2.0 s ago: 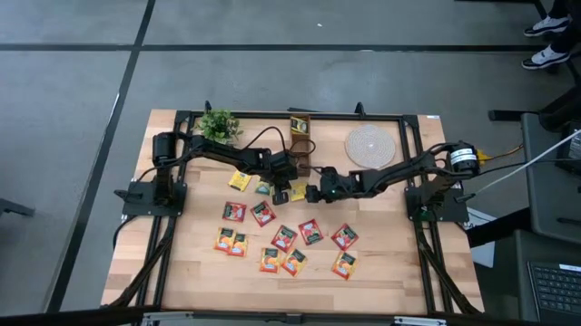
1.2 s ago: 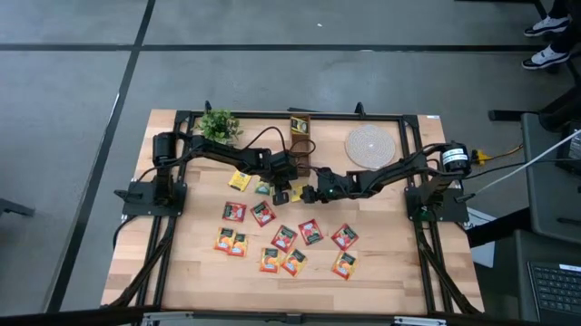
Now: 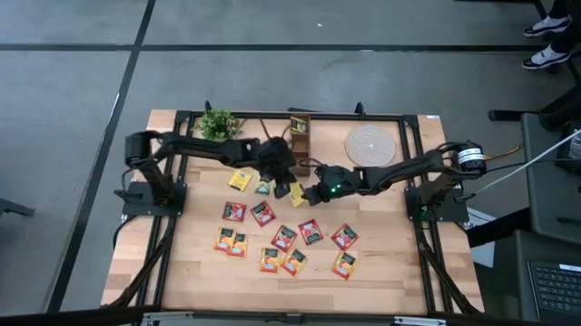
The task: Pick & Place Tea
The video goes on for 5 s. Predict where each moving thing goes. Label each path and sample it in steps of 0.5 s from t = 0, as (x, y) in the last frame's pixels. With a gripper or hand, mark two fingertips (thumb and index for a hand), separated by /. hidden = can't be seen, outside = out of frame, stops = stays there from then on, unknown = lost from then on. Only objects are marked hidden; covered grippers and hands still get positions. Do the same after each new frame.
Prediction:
yellow tea packet: (297, 194) (298, 192) (300, 183) (302, 179) (305, 176) (305, 175) (304, 176) (302, 175) (300, 175) (288, 176) (279, 175)
robot's left gripper: (296, 181)/(296, 181) (293, 161)/(293, 162) (290, 163)/(290, 164) (295, 160)/(294, 165) (296, 164)/(293, 174) (296, 166)/(294, 177) (295, 167)/(294, 178) (295, 176)/(294, 178) (293, 175)/(293, 176) (280, 171)/(280, 171) (272, 174)/(272, 174)
robot's right gripper: (302, 197)/(302, 197) (306, 196)/(306, 196) (311, 185)/(311, 185) (311, 174)/(311, 174) (316, 178)/(316, 178) (314, 181)/(314, 181) (312, 181)/(312, 181) (309, 182)/(309, 182) (313, 178)/(314, 174) (323, 173)/(323, 160) (322, 167)/(323, 152)

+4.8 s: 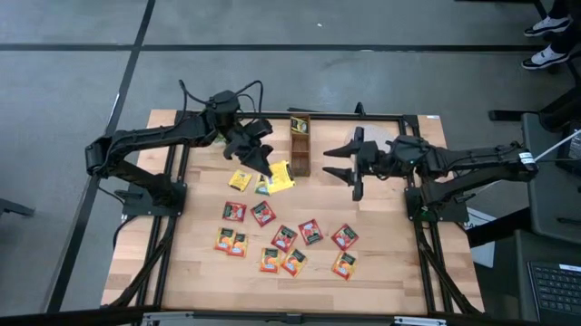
yellow tea packet: (279, 177) (280, 172) (282, 172) (284, 171) (284, 171) (284, 171) (286, 171) (284, 166) (285, 156) (294, 137) (298, 128)
robot's left gripper: (271, 175)/(271, 175) (272, 169)/(272, 169) (273, 170)/(273, 170) (276, 170)/(276, 170) (276, 170)/(276, 170) (276, 170)/(276, 170) (279, 170)/(279, 170) (282, 163)/(281, 161) (268, 151)/(260, 147) (261, 143)/(251, 141) (262, 130)/(252, 131)
robot's right gripper: (322, 168)/(323, 154) (322, 166)/(324, 150) (324, 169)/(326, 152) (315, 171)/(315, 154) (306, 177)/(304, 160) (299, 175)/(297, 161) (298, 169)/(298, 166) (293, 161)/(293, 161) (290, 156)/(290, 156) (299, 136)/(299, 136) (305, 125)/(305, 125)

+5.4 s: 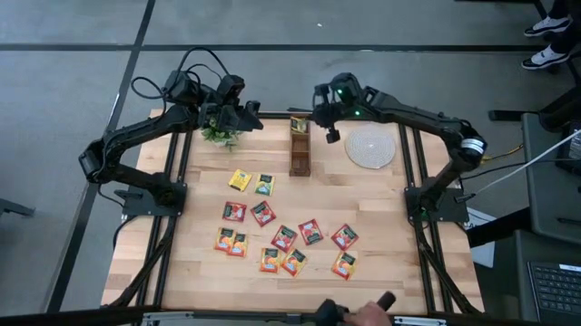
yellow tea packet: (299, 124) (298, 124) (297, 124) (296, 125) (297, 127) (297, 126) (297, 120) (296, 113) (298, 123) (294, 134) (290, 137)
hand on the right: (347, 324)/(344, 315) (335, 307)/(330, 294) (326, 307)/(322, 296) (322, 311)/(318, 301) (319, 315)/(313, 304) (319, 314)/(314, 303) (325, 315)/(320, 302) outside outside outside outside
robot's left gripper: (262, 127)/(252, 128) (262, 126)/(252, 128) (262, 126)/(252, 129) (261, 127)/(251, 131) (261, 129)/(250, 134) (260, 129)/(250, 134) (260, 129)/(249, 134) (260, 129)/(250, 134) (268, 127)/(258, 133) (274, 129)/(267, 134) (277, 137)/(270, 144)
robot's right gripper: (306, 118)/(306, 118) (308, 109)/(308, 109) (306, 116)/(306, 116) (305, 120)/(305, 120) (305, 127)/(305, 127) (303, 125)/(303, 125) (297, 112)/(297, 112) (300, 104)/(300, 104) (301, 115)/(301, 115) (296, 128)/(296, 128) (291, 127)/(291, 127)

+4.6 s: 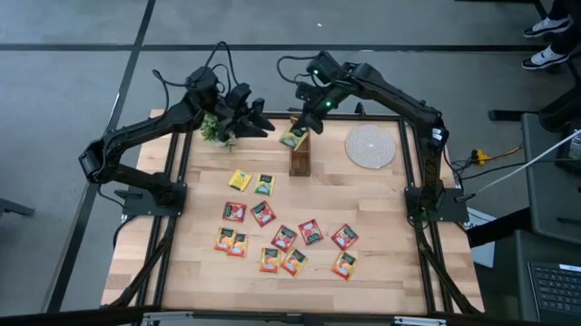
yellow tea packet: (293, 137) (290, 137) (291, 146) (294, 153) (293, 152) (292, 150) (291, 149) (286, 144) (280, 139) stops
robot's left gripper: (274, 129)/(267, 135) (279, 138)/(272, 145) (282, 146)/(276, 152) (282, 144)/(278, 150) (284, 152)/(281, 159) (285, 150)/(283, 158) (284, 154)/(284, 154) (276, 147)/(276, 147) (268, 138)/(268, 138) stops
robot's right gripper: (294, 129)/(294, 129) (291, 129)/(291, 129) (291, 138)/(291, 138) (294, 145)/(294, 145) (293, 143)/(293, 143) (292, 142)/(292, 142) (292, 142)/(292, 142) (304, 133)/(303, 129) (299, 127)/(297, 114) (297, 138)/(292, 122) (291, 139)/(285, 125)

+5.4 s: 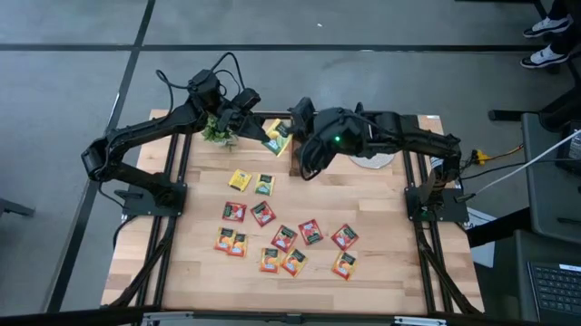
yellow tea packet: (278, 137) (284, 129) (297, 120) (299, 121) (300, 119) (298, 120) (295, 122) (297, 116) (294, 119) (291, 118) (287, 118)
robot's left gripper: (270, 140)/(269, 140) (275, 128)/(272, 129) (274, 130)/(267, 132) (273, 129)/(267, 131) (272, 128)/(267, 130) (274, 128)/(270, 132) (282, 126)/(280, 131) (280, 121)/(279, 128) (277, 122)/(277, 129) (282, 121)/(282, 132) (281, 117)/(281, 128)
robot's right gripper: (288, 133)/(287, 132) (296, 128)/(296, 128) (308, 116)/(308, 116) (308, 128)/(309, 128) (312, 119)/(312, 119) (307, 128)/(307, 128) (303, 126)/(303, 126) (312, 117)/(312, 117) (306, 120)/(306, 120) (302, 119)/(302, 119) (296, 120)/(296, 120)

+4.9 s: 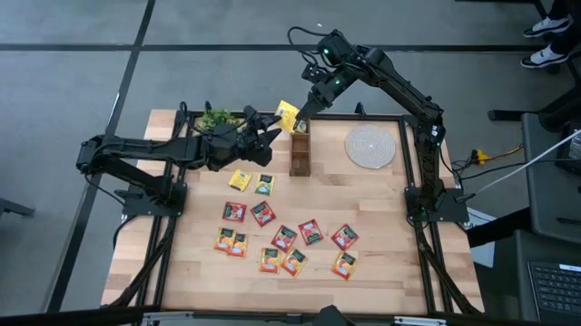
yellow tea packet: (288, 117) (285, 120) (286, 120) (287, 109) (290, 104) (297, 112) (302, 122) stops
robot's left gripper: (281, 117)/(281, 129) (281, 121)/(281, 126) (279, 121)/(279, 121) (278, 106)/(278, 106) (283, 107)/(284, 107) (294, 117)/(294, 118) (300, 125)/(300, 125) (300, 125)/(301, 125) (301, 128)/(301, 128) (297, 116)/(300, 125) (289, 108)/(294, 120)
robot's right gripper: (297, 119)/(297, 119) (293, 123)/(293, 123) (295, 120)/(295, 120) (310, 108)/(310, 107) (316, 110)/(316, 97) (314, 118)/(311, 101) (311, 123)/(307, 106) (307, 129)/(303, 115) (307, 122)/(306, 122) (310, 117)/(310, 116) (314, 113)/(314, 113)

